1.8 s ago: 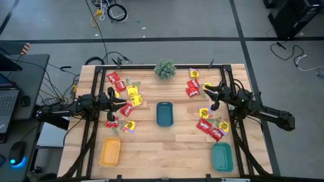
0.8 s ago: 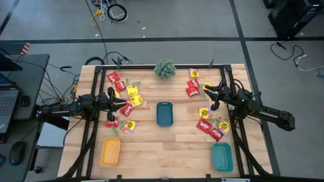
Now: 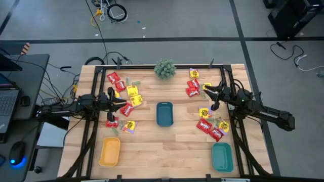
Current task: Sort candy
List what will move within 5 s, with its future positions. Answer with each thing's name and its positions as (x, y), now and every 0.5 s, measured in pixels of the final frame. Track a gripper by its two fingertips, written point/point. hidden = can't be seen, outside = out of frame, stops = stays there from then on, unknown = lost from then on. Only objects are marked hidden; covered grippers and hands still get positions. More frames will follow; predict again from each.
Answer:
red Skittles packet: (192, 92) (192, 92) (192, 92) (192, 92) (192, 92) (192, 92) (193, 91) (181, 97) (165, 105) hidden hidden
robot's right gripper: (204, 90)/(205, 87) (205, 88)/(206, 85) (205, 86)/(206, 83) (197, 82)/(198, 82) (189, 90)/(190, 88) (190, 97)/(192, 93) (192, 97)/(193, 94) (184, 95)/(184, 95) (167, 110)/(167, 110) (163, 113)/(163, 113) (164, 111)/(164, 110)

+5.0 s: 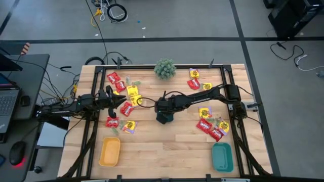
red Skittles packet: (193, 84) hidden hidden hidden hidden hidden hidden hidden hidden (193, 84) (189, 89)
robot's right gripper: (164, 111)/(164, 110) (159, 109)/(161, 104) (177, 91)/(178, 90) (189, 89)/(190, 87) (193, 91)/(196, 88) (193, 90)/(196, 88) (193, 89)/(193, 89) (189, 88)/(190, 87) (192, 89)/(194, 86) (193, 89)/(194, 88) (187, 94)/(187, 94)

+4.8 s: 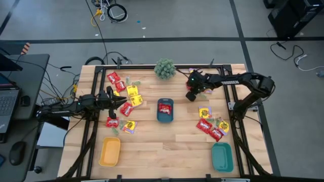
red Skittles packet: (191, 86) (185, 94) (186, 96) hidden hidden hidden hidden (181, 98) hidden hidden (165, 113)
robot's right gripper: (190, 92)/(190, 92) (185, 100)/(185, 100) (184, 101)/(186, 97) (184, 98)/(186, 96) (182, 97)/(182, 97) (186, 103)/(187, 99) (185, 100)/(185, 100) (182, 100)/(182, 100) (170, 109)/(170, 109) (168, 117)/(168, 116) (167, 116)/(168, 111)

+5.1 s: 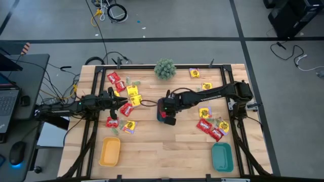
red Skittles packet: (204, 126) (204, 126) (204, 126) (204, 126) (204, 126) (204, 126) (202, 126) (202, 126) (201, 127) (200, 127) (197, 126)
robot's right gripper: (167, 113)/(167, 110) (164, 114)/(164, 114) (169, 115)/(169, 113) (191, 126)/(192, 121) (200, 125)/(202, 120) (200, 124)/(200, 123) (193, 122)/(193, 122) (199, 121)/(200, 118) (198, 124)/(199, 120) (197, 123)/(197, 123) (187, 117)/(187, 117)

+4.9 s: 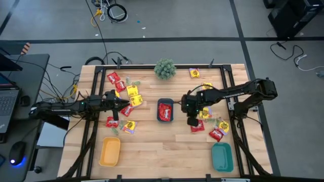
red Skittles packet: (197, 126) hidden hidden hidden hidden (166, 109) stops
robot's right gripper: (187, 116)/(187, 116) (193, 129)/(192, 124) (194, 131)/(194, 124) (186, 125)/(186, 124) (167, 111)/(167, 109) (165, 108)/(165, 104) (164, 105)/(165, 102) (164, 106)/(164, 106) (165, 108)/(165, 108) (171, 112)/(171, 112) (197, 126)/(197, 126)

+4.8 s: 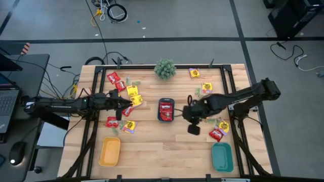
red Skittles packet: (216, 134) (216, 134) (216, 134) (217, 134) (215, 134) (201, 131) (177, 120) (167, 113) stops
robot's right gripper: (189, 122)/(189, 122) (209, 134)/(209, 132) (213, 136)/(213, 130) (213, 135)/(213, 131) (214, 135)/(214, 135) (200, 130)/(200, 130) (173, 113)/(173, 113) (165, 107)/(165, 107) (165, 110)/(165, 109) (166, 110)/(167, 108) (164, 112)/(164, 112)

